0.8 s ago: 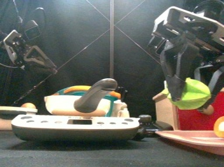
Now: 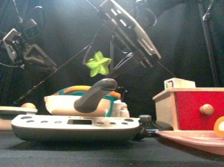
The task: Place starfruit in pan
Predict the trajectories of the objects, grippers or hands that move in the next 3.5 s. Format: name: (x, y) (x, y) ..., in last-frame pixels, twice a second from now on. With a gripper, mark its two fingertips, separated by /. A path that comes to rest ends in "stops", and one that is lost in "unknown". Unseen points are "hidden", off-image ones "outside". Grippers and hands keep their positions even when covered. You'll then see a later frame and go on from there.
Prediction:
green starfruit: (99, 64) (92, 87) (89, 88) (84, 93) (78, 102) stops
right gripper: (84, 63)/(107, 77) (78, 88)/(101, 99) (75, 89)/(99, 99) (71, 88)/(99, 100) (67, 85)/(102, 99) (68, 85)/(102, 99) (63, 84)/(100, 100) (58, 83)/(99, 100)

